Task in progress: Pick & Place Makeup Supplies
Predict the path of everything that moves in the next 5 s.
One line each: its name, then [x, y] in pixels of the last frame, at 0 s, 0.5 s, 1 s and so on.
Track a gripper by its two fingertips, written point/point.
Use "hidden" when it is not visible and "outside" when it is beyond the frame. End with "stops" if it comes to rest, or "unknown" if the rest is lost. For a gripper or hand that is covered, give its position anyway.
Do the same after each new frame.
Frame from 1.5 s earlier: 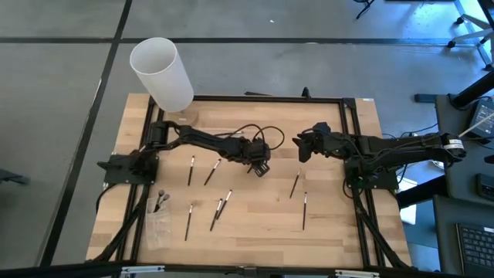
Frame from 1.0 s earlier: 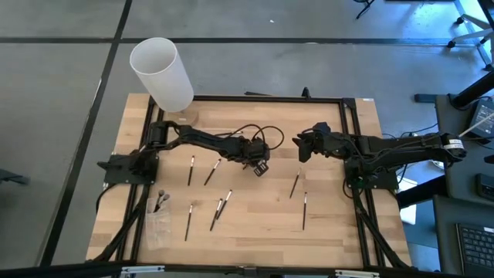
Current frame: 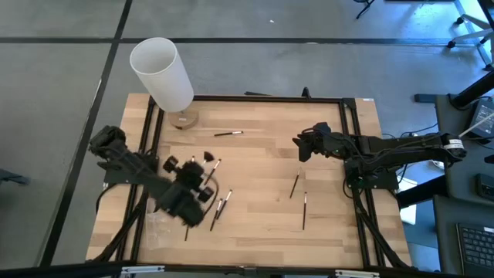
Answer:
large powder brush: [200, 166] [195, 177] [190, 188] [193, 186] [196, 183] [198, 182] [198, 181] [190, 178] [184, 180] [168, 193] [168, 194]
robot's left gripper: [199, 168]/[201, 169] [187, 186]/[188, 187] [194, 186]/[195, 188] [199, 182]/[200, 183] [199, 182]/[200, 183] [199, 180]/[201, 181] [198, 180]/[199, 182] [181, 184]/[184, 189] [150, 197]/[152, 203] [141, 203]/[143, 208] [135, 202]/[137, 207]
robot's right gripper: [292, 139]/[297, 135] [292, 140]/[297, 136] [274, 142]/[277, 137] [234, 169]/[232, 162] [207, 183]/[205, 175] [198, 182]/[198, 174] [196, 178]/[196, 177] [188, 173]/[189, 172] [178, 181]/[178, 179] [163, 191]/[163, 189] [163, 192]/[163, 189]

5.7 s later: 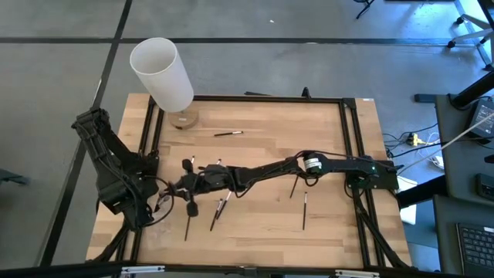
large powder brush: [167, 195] [166, 197] [165, 197] [164, 198] [163, 198] [162, 198] [162, 198] [159, 197] [157, 201] [158, 204] [158, 205]
robot's left gripper: [133, 202]/[136, 207] [148, 203]/[151, 208] [162, 198]/[165, 205] [164, 194]/[167, 200] [166, 197]/[166, 200] [166, 197]/[168, 202] [167, 199]/[167, 201] [163, 196]/[164, 198] [161, 199]/[162, 201] stops
robot's right gripper: [163, 195]/[163, 192] [164, 197]/[163, 195] [162, 196]/[162, 193] [162, 198]/[162, 196] [162, 199]/[162, 197] [162, 200]/[162, 198] [162, 201]/[162, 198] [166, 192]/[165, 183] [182, 187]/[183, 176] [188, 188]/[188, 176] [189, 189]/[189, 177]

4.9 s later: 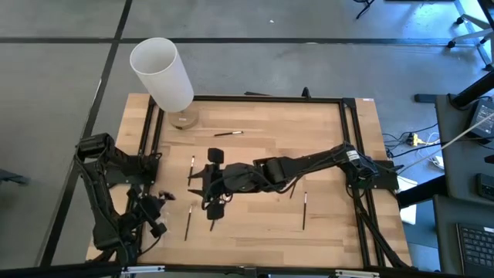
thin black makeup brush: [228, 134] [228, 134] [228, 134] [228, 134] [228, 134] [228, 134] [228, 134] [229, 134] [228, 134] [220, 134] [194, 152]
robot's left gripper: [163, 200]/[164, 202] [159, 200]/[161, 204] [168, 189]/[171, 194] [183, 170]/[187, 175] [219, 148]/[222, 153] [243, 134]/[244, 139] [238, 129]/[238, 134] [235, 131]/[236, 135] [234, 132]/[235, 133] [226, 129]/[226, 130] [199, 150]/[199, 151]
robot's right gripper: [189, 188]/[189, 177] [190, 190]/[190, 178] [211, 176]/[214, 166] [235, 171]/[238, 163] [255, 147]/[258, 141] [280, 141]/[284, 134] [281, 143]/[283, 136] stops

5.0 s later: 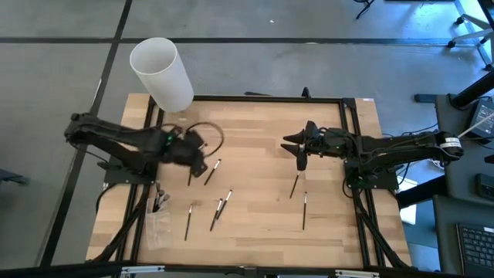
thin black makeup brush: [194, 152] [181, 167] [185, 180] [190, 192] [192, 195] [192, 195] [192, 195] [192, 195] [186, 190] [177, 184] [170, 181]
robot's left gripper: [199, 150]/[199, 151] [186, 171]/[186, 171] [174, 180]/[174, 180] [185, 177]/[186, 178] [196, 178]/[199, 182] [196, 183]/[199, 187] [200, 183]/[203, 187] [198, 188]/[201, 192] [199, 190]/[200, 191] [189, 179]/[190, 180] [171, 175]/[172, 176]

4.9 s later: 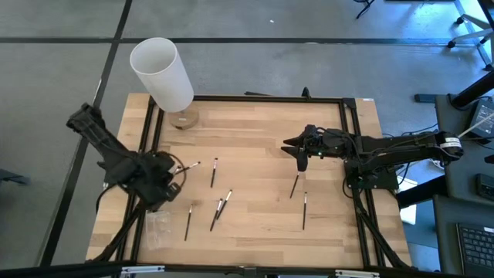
thin black makeup brush: [171, 179] [168, 188] [163, 198] [162, 199] [159, 202] stops
robot's left gripper: [172, 176]/[173, 177] [168, 185]/[169, 186] [166, 196]/[167, 197] [164, 193]/[166, 196] [160, 191]/[164, 196] [180, 173]/[185, 178] [196, 160]/[200, 164] [194, 163]/[197, 167] [192, 165]/[193, 167] stops

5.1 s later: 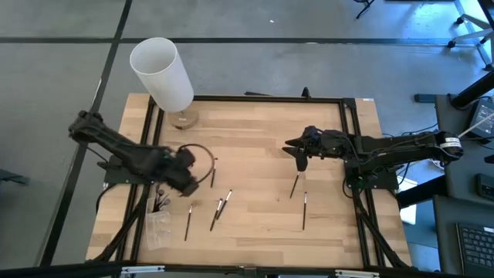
thin black makeup brush: [174, 168] [160, 181] [159, 193] [159, 197] [157, 202] hidden hidden hidden hidden hidden [157, 202]
robot's left gripper: [188, 171]/[188, 172] [180, 178]/[180, 179] [165, 189]/[166, 190] [162, 192]/[164, 193] [158, 190]/[162, 195] [173, 180]/[178, 186] [173, 187]/[177, 192] [165, 189]/[167, 192] [162, 196]/[163, 198] [184, 191]/[185, 193] [179, 215]/[179, 215]

